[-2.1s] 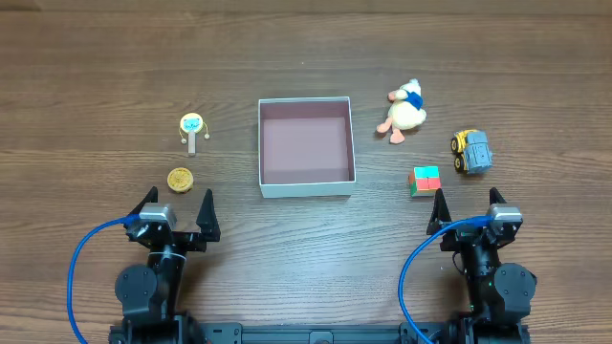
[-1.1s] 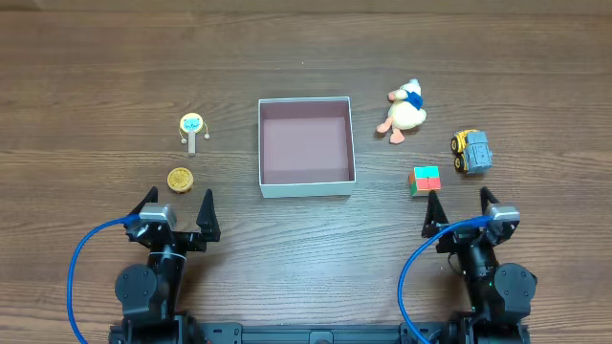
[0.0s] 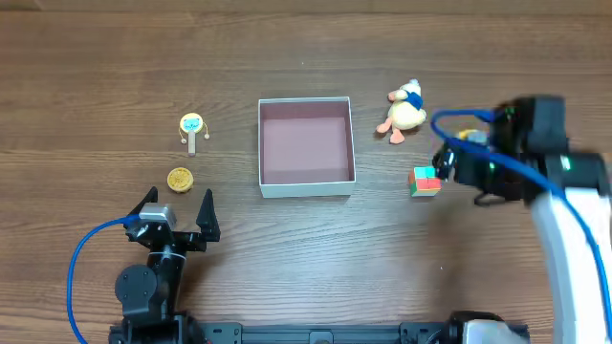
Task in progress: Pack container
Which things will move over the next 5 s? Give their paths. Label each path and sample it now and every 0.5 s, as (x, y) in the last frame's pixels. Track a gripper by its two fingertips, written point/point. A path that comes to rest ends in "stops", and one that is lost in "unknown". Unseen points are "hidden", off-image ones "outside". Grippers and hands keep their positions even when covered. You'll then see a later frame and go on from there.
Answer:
yellow and blue toy truck: (471, 152) (471, 152) (471, 152) (471, 152) (471, 152) (471, 152) (471, 152) (424, 101) (319, 130) (312, 148) (297, 143)
robot's right gripper: (435, 162)/(482, 175) (448, 143)/(496, 147) (467, 136)/(514, 142) (452, 148)/(496, 148) (450, 152)/(492, 148) (451, 152)/(491, 147) (463, 150)/(481, 148) (413, 101)/(432, 96) (310, 125)/(330, 121) (315, 137)/(340, 133) (356, 73)/(409, 69)

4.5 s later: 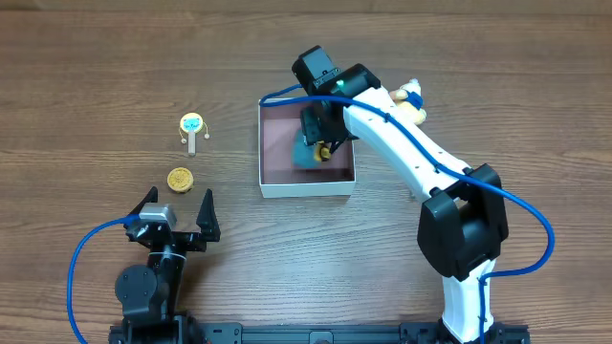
yellow and blue toy truck: (312, 148) (297, 143) (286, 140) stops
plush duck with blue scarf: (404, 111) (404, 111) (403, 110) (398, 97) (382, 74) (328, 153) stops
robot's right gripper: (315, 137)/(340, 133) (356, 73)/(409, 69) (392, 95)/(434, 109) (398, 110)/(406, 112) (339, 72)/(348, 72) (311, 115)/(359, 108) (404, 169)/(459, 172) (411, 175)/(460, 172) (405, 179)/(450, 178) (406, 186)/(443, 186) (415, 184)/(434, 184)

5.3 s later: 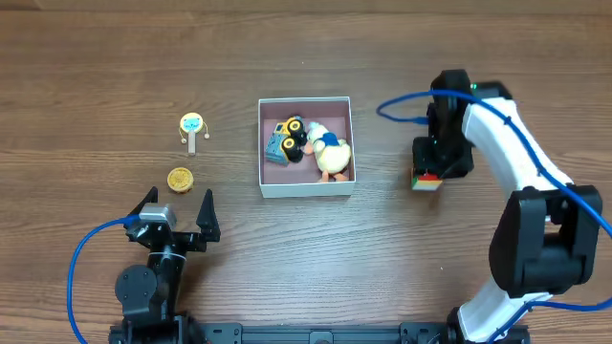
multicolored puzzle cube: (427, 176) (364, 175) (302, 173) (290, 173) stops
robot's left gripper: (158, 190)/(207, 191) (158, 190)/(207, 191) (158, 190)/(207, 191) (158, 190)/(207, 191) (158, 190)/(207, 191) (158, 190)/(207, 191) (158, 190)/(207, 191) (160, 189)/(209, 191) (151, 171)/(208, 182) (143, 157)/(191, 143) (153, 182)/(197, 172)
robot's right gripper: (419, 179)/(437, 180) (324, 128)/(343, 123) (318, 145)/(357, 136) (417, 153)/(485, 151) (402, 176)/(454, 176) (466, 156)/(517, 174) (467, 169)/(514, 188) (456, 159)/(500, 177) stops

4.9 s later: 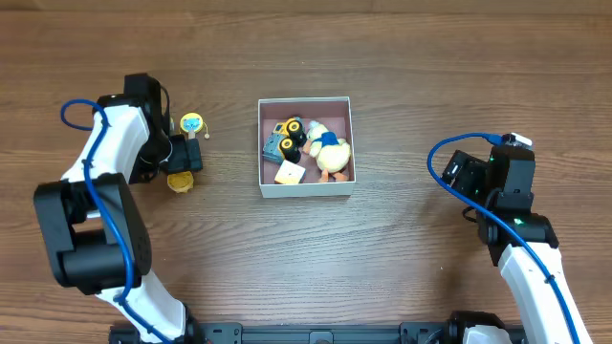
round yellow cookie toy: (180, 180) (180, 180) (180, 180) (197, 177) (248, 171) (300, 164) (311, 163) stops
robot's left gripper: (151, 180)/(195, 169) (159, 186)/(203, 177) (161, 188)/(203, 179) (171, 186)/(193, 181) (200, 111)/(223, 109) (330, 110)/(355, 120) (179, 117)/(227, 106) (177, 142)/(218, 127) (172, 147)/(211, 130) (172, 153)/(211, 136) (186, 154)/(199, 148)

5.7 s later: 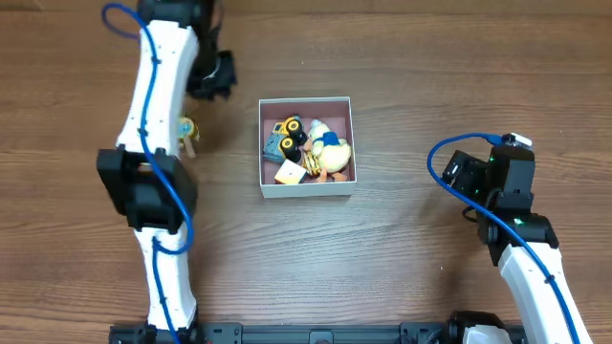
small wooden rattle drum: (186, 135) (186, 135) (186, 135) (186, 135) hidden (316, 122) stops
robot's left gripper: (215, 99)/(226, 97) (188, 147)/(199, 143) (190, 148)/(202, 144) (187, 154)/(196, 151) (199, 119)/(202, 118) (289, 123)/(324, 127) (266, 129)/(326, 144) (281, 128)/(332, 157) (194, 163)/(244, 181) (159, 174)/(218, 190) (171, 186)/(222, 195)

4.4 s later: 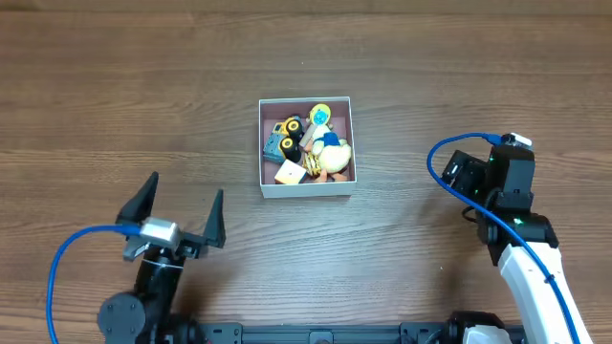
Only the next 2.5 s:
robot's left gripper: (161, 174)/(219, 189) (171, 186)/(222, 195) stops
robot's right gripper: (455, 159)/(499, 176) (455, 159)/(499, 176) (455, 159)/(499, 176) (476, 165)/(525, 183) (451, 180)/(501, 182) (441, 188)/(491, 187)

